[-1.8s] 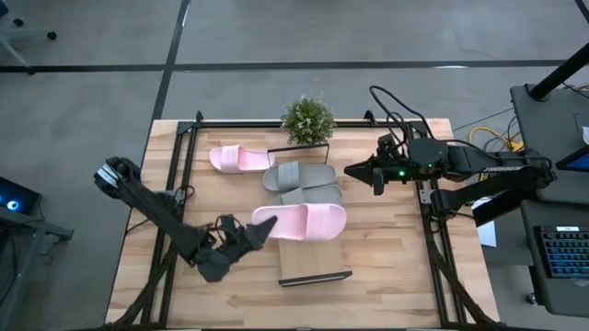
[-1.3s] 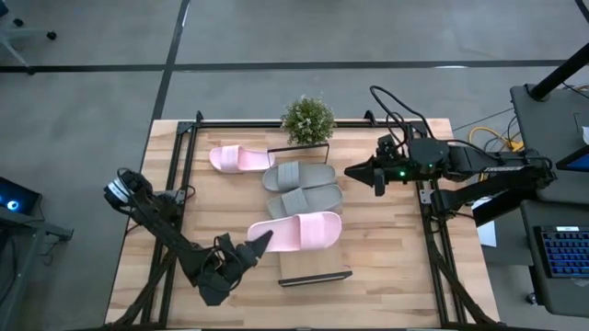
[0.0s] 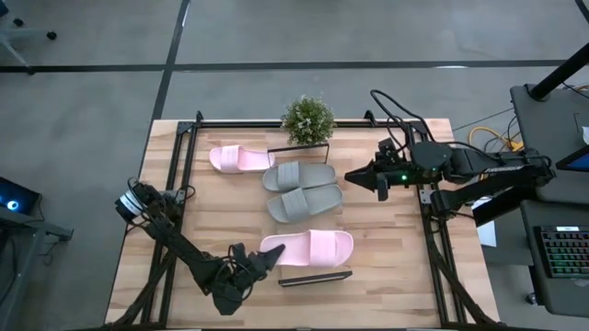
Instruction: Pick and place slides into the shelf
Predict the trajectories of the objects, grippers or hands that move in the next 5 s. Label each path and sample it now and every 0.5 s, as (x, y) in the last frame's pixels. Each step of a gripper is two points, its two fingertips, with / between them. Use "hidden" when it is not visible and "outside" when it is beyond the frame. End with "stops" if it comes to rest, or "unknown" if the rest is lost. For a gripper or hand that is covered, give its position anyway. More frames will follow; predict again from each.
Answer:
pink slide sandal: (307, 248) (309, 250) (311, 251) (312, 256) (312, 259) (311, 256) (313, 256) (317, 261) (318, 264) (318, 264) (319, 268)
robot's left gripper: (284, 246)/(284, 245) (287, 246)/(287, 246) (291, 251)/(291, 250) (291, 256)/(291, 255) (291, 258)/(291, 257) (291, 254)/(291, 253) (290, 251)/(291, 251) (295, 258)/(296, 257) (297, 261)/(298, 261) (297, 263)/(298, 262) (299, 269)/(300, 268)
robot's right gripper: (345, 178)/(345, 176) (345, 181)/(346, 179) (345, 181)/(346, 179) (345, 181)/(346, 179) (346, 184)/(346, 183) (347, 191)/(347, 189) (347, 192)/(348, 191) (346, 193)/(347, 192) (341, 200)/(341, 199) stops

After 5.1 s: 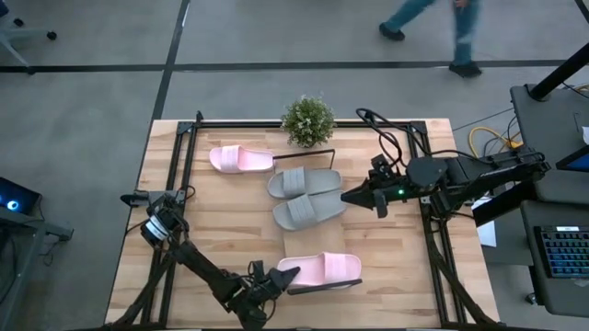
pink slide sandal: (319, 269) (321, 274) (323, 279) (322, 284) stops
robot's left gripper: (299, 270)/(300, 269) (302, 282)/(304, 278) (299, 297)/(303, 293) (297, 299)/(302, 297) (286, 304)/(295, 302) (278, 311)/(288, 311) (264, 284)/(275, 286) (268, 237)/(278, 239) (269, 215)/(278, 218) stops
robot's right gripper: (341, 199)/(342, 197) (341, 198)/(341, 197) (342, 203)/(342, 201) (342, 203)/(342, 202) (342, 202)/(342, 201) (347, 215)/(347, 213) (356, 238)/(357, 236) (352, 254)/(353, 252) (352, 261)/(354, 259) (346, 272)/(348, 270) (345, 278)/(347, 276)

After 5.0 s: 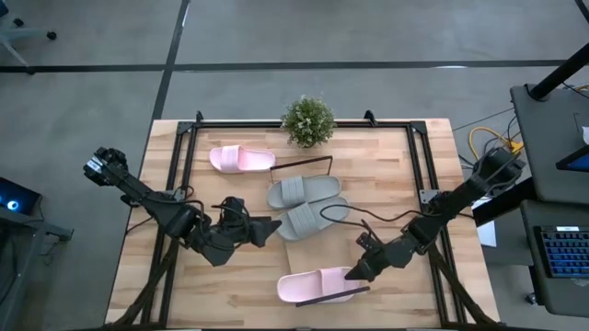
pink slide sandal: (318, 285) (318, 285) (318, 285) (318, 285) (318, 286) (318, 284) (321, 280) (326, 277) stops

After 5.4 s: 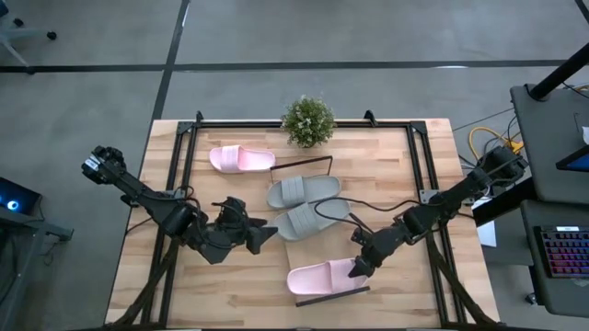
robot's left gripper: (268, 220)/(277, 226) (263, 222)/(273, 229) (252, 214)/(265, 221) (229, 193)/(244, 199) (221, 186)/(236, 186) (229, 182)/(237, 177) (226, 178)/(233, 173) (217, 174)/(223, 168) (209, 166)/(215, 160) (213, 169)/(220, 162) (215, 165)/(221, 157)
robot's right gripper: (350, 276)/(353, 273) (355, 273)/(358, 270) (349, 252)/(352, 249) (345, 247)/(348, 245) (343, 246)/(345, 243) (341, 233)/(341, 231) (339, 225)/(340, 223) (339, 224)/(340, 223) (339, 224)/(340, 223) (339, 224)/(340, 223) (341, 230)/(341, 228)

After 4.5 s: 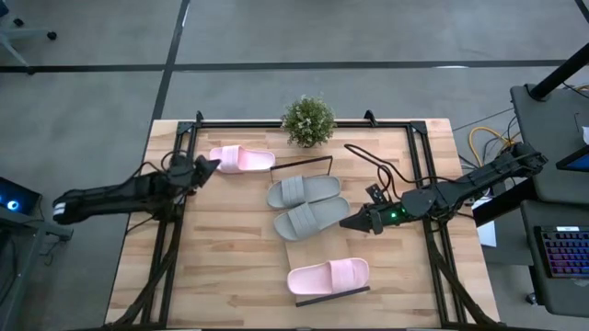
pink slide sandal: (241, 159) (241, 159) (241, 159) (242, 159) (245, 158) (252, 156) (257, 155) (252, 149) (250, 143) (253, 149) (255, 172)
robot's left gripper: (213, 169)/(220, 162) (215, 165)/(221, 157) (219, 165)/(227, 157) (218, 160)/(228, 153) (223, 157)/(233, 151) (235, 157)/(244, 151) (242, 150)/(245, 149) (241, 142)/(241, 142) (236, 134)/(236, 134) (233, 134)/(233, 134) (237, 161)/(237, 161)

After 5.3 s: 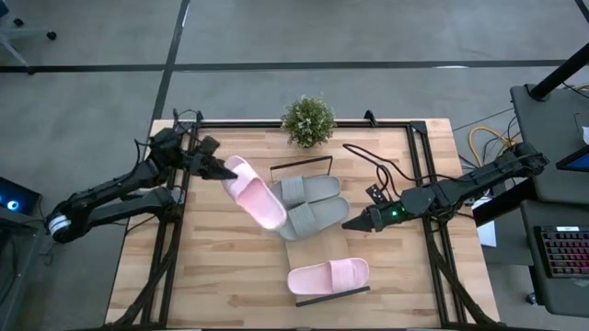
pink slide sandal: (254, 192) (264, 220) (284, 243) (292, 253) (300, 263) (306, 269) (307, 268) (307, 270) (308, 270) (311, 267) (313, 266)
robot's left gripper: (237, 175)/(237, 175) (255, 198)/(255, 198) (280, 219)/(280, 219) (300, 232)/(300, 232) (304, 243)/(304, 243) (305, 245)/(305, 245) (306, 244)/(306, 244) (307, 245)/(307, 245) (307, 244)/(307, 244) (311, 243)/(310, 243) (314, 246)/(312, 248)
robot's right gripper: (342, 226)/(343, 226) (341, 223)/(341, 223) (338, 223)/(339, 222) (337, 221)/(338, 221) (326, 228)/(326, 228) (326, 227)/(326, 227) (316, 233)/(317, 231) (313, 233)/(314, 232) (312, 230)/(313, 230) (314, 229)/(314, 228) (322, 220)/(323, 220)

